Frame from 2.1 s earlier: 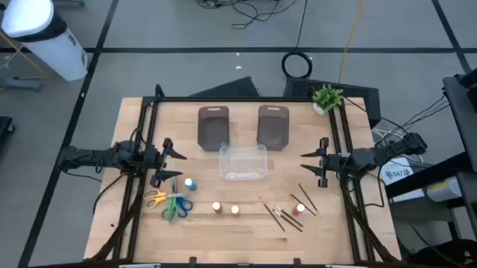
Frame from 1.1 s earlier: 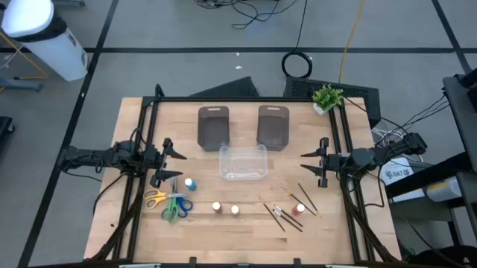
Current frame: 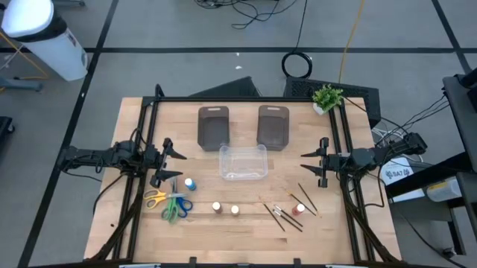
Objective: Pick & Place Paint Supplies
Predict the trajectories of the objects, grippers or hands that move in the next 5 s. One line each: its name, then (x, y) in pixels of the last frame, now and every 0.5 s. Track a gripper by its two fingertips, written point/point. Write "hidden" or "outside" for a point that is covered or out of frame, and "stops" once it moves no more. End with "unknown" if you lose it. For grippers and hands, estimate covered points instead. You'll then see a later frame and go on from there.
robot's left gripper: (187, 160)/(183, 174) (187, 160)/(183, 174) (187, 160)/(183, 174) (187, 160)/(183, 174) (187, 160)/(183, 174) (186, 162)/(179, 172) (179, 163)/(178, 175) (171, 182)/(175, 194) (174, 186)/(178, 199) (179, 191)/(182, 204) (180, 193)/(181, 201)

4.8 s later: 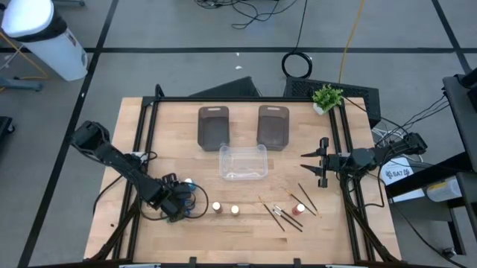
yellow-handled scissors: hidden hidden hidden (157, 208) hidden hidden hidden hidden hidden hidden (241, 165)
robot's left gripper: (179, 192)/(182, 204) (180, 195)/(181, 199) (179, 199)/(179, 201) (182, 200)/(182, 202) (200, 201)/(200, 202) (227, 163)/(226, 166) (253, 163)/(253, 165) (255, 167)/(255, 169) (255, 165)/(254, 169) (236, 156)/(236, 161) (199, 176)/(198, 181)

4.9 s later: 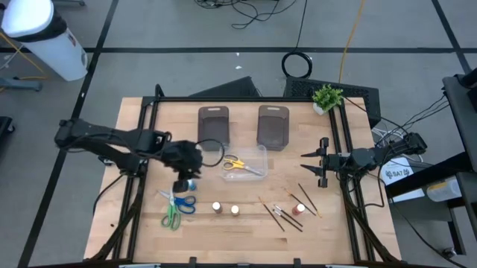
blue paint bottle: (190, 184) (190, 184) (190, 184) (190, 184) (190, 184) (192, 177) (197, 162) hidden hidden hidden hidden
robot's left gripper: (201, 174)/(200, 179) (195, 173)/(196, 177) (193, 173)/(194, 184) (187, 174)/(188, 187) (187, 178)/(188, 185) (189, 177)/(189, 183) (194, 147)/(195, 153) (201, 114)/(204, 119) (210, 114)/(213, 119) (206, 110)/(209, 114) (216, 113)/(219, 117)

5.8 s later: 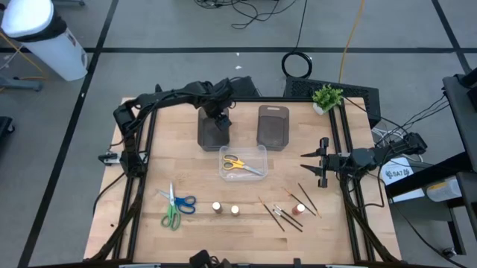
robot's left gripper: (217, 115)/(223, 123) (214, 108)/(220, 118) (205, 130)/(206, 145) (199, 137)/(199, 153) (199, 131)/(200, 146) (202, 135)/(203, 149) (209, 141)/(210, 153) (213, 142)/(214, 155) (213, 143)/(214, 155) (213, 143)/(214, 155) (214, 138)/(216, 150)
robot's right gripper: (299, 165)/(300, 157) (299, 165)/(300, 157) (299, 165)/(300, 157) (299, 164)/(300, 157) (320, 175)/(316, 168) (328, 185)/(321, 174) (300, 201)/(294, 183) (307, 210)/(304, 197) (303, 217)/(298, 204) (297, 219)/(292, 206) (292, 212)/(290, 207)

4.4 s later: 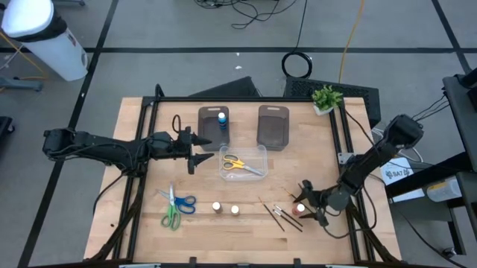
red paint bottle: (298, 210) (297, 208) (284, 194) (270, 180) (259, 169) (259, 169) (259, 169) (259, 169) (256, 166) (243, 152) (231, 139)
robot's left gripper: (213, 143)/(214, 155) (213, 141)/(215, 153) (231, 138)/(234, 152) (256, 149)/(257, 164) (262, 156)/(262, 171) (261, 160)/(262, 174) (261, 164)/(261, 170) (260, 161)/(260, 172) (262, 162)/(262, 171) (257, 153)/(257, 160) (226, 128)/(229, 133)
robot's right gripper: (297, 219)/(293, 205) (294, 215)/(292, 209) (267, 186)/(266, 180) (255, 169)/(256, 163) (256, 171)/(256, 165) (256, 171)/(256, 165) (256, 171)/(256, 165) (255, 171)/(256, 165) (255, 170)/(255, 164) (254, 170)/(256, 161) (264, 169)/(265, 156)

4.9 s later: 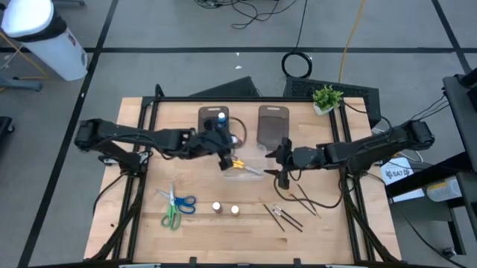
red paint bottle: (233, 140) (224, 133) (215, 126) (212, 124) (212, 124) (212, 124) hidden hidden hidden hidden hidden
robot's left gripper: (235, 135)/(238, 141) (207, 112)/(212, 115) (207, 112)/(212, 114) (206, 114)/(211, 116) (206, 115)/(211, 118) (204, 115)/(212, 120) (209, 109)/(218, 115) (227, 116)/(232, 128) (232, 119)/(235, 131) stops
robot's right gripper: (263, 169)/(265, 157) (263, 168)/(265, 156) (263, 168)/(265, 156) (263, 168)/(265, 156) (263, 168)/(265, 156) (263, 168)/(265, 156) (264, 168)/(266, 156) (268, 170)/(270, 159) (294, 191)/(297, 180) (302, 195)/(306, 185) (306, 191)/(308, 188)

